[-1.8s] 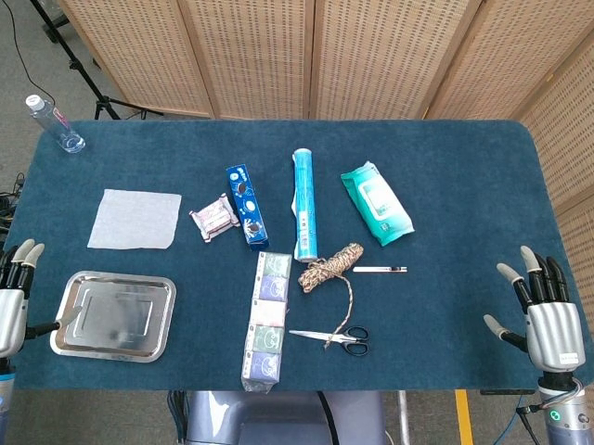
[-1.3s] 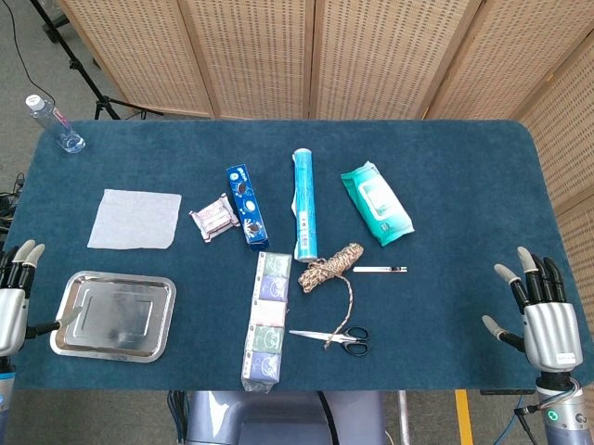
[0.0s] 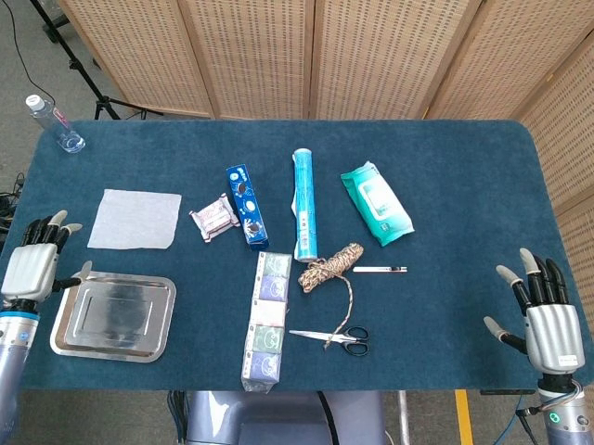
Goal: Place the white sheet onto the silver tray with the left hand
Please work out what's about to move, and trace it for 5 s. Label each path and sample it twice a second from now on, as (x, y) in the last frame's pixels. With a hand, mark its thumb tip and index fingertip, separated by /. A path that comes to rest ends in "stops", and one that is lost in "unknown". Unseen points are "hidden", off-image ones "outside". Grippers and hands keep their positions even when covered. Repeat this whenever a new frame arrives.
left hand: (89, 263)/(80, 226) (101, 255)/(97, 236) (104, 246)/(108, 234) (106, 246)/(110, 234) (116, 248)/(119, 237) (124, 245)/(126, 234) (131, 248)/(134, 238) (136, 251)/(139, 241) stops
right hand: (485, 319)/(498, 267) (488, 318)/(501, 267) (490, 318)/(504, 267) (489, 319)/(503, 268) (489, 319)/(504, 268) (490, 318)/(505, 267) (490, 318)/(505, 267) (491, 318)/(507, 267) stops

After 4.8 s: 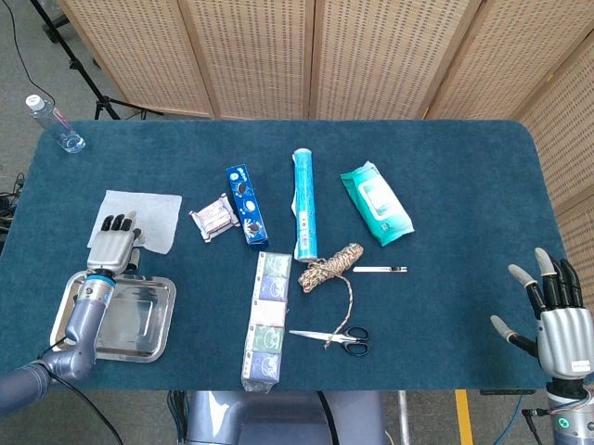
white sheet: (135, 221) (129, 231) (131, 225) (136, 229) (147, 250) (145, 265) (135, 282) (131, 299) (130, 318) (123, 324) (117, 324)
left hand: (136, 250)/(141, 243) (136, 248)/(138, 244) (130, 236)/(133, 230) (124, 228)/(127, 222) (133, 248)/(138, 242) (127, 264)/(130, 258) (113, 280)/(118, 275) (112, 301)/(117, 296) (113, 323)/(118, 317) (105, 333)/(110, 327) (94, 350)/(102, 330)
right hand: (493, 317)/(510, 266) (493, 317)/(511, 266) (493, 317)/(511, 266) (493, 318)/(511, 267) (495, 320)/(514, 269) (498, 321)/(518, 270) (499, 322)/(520, 272) (502, 322)/(524, 272) stops

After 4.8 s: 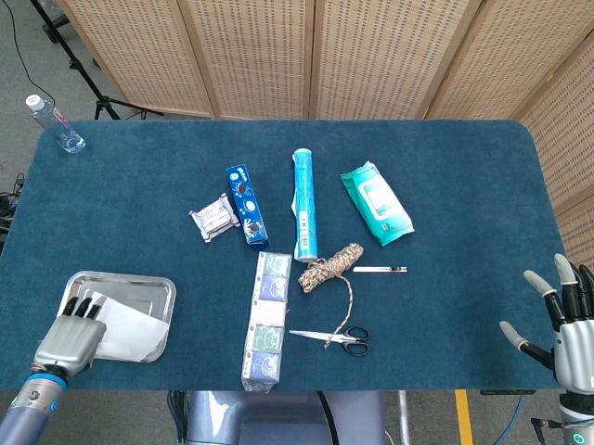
left hand: (97, 341)/(101, 336) (90, 362)/(102, 323) (94, 358)/(107, 305) (108, 366)/(120, 310) (115, 376)/(127, 318) (108, 388)/(122, 330) (103, 392)/(117, 334) (106, 393)/(119, 338) (107, 392)/(119, 338) (108, 389)/(119, 336) (111, 385)/(120, 332)

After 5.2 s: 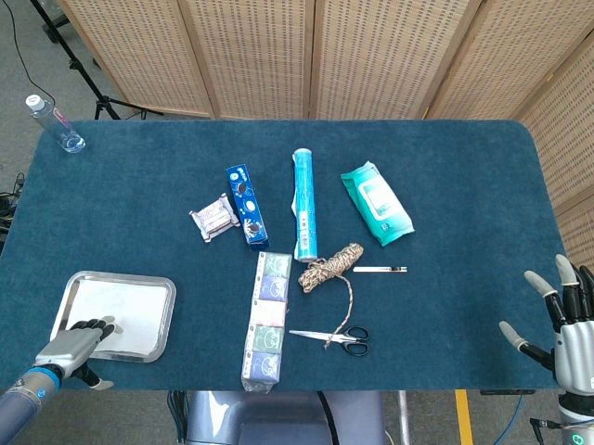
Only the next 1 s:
left hand: (112, 383)/(121, 331) (114, 359)/(120, 301) (113, 324)/(86, 257)

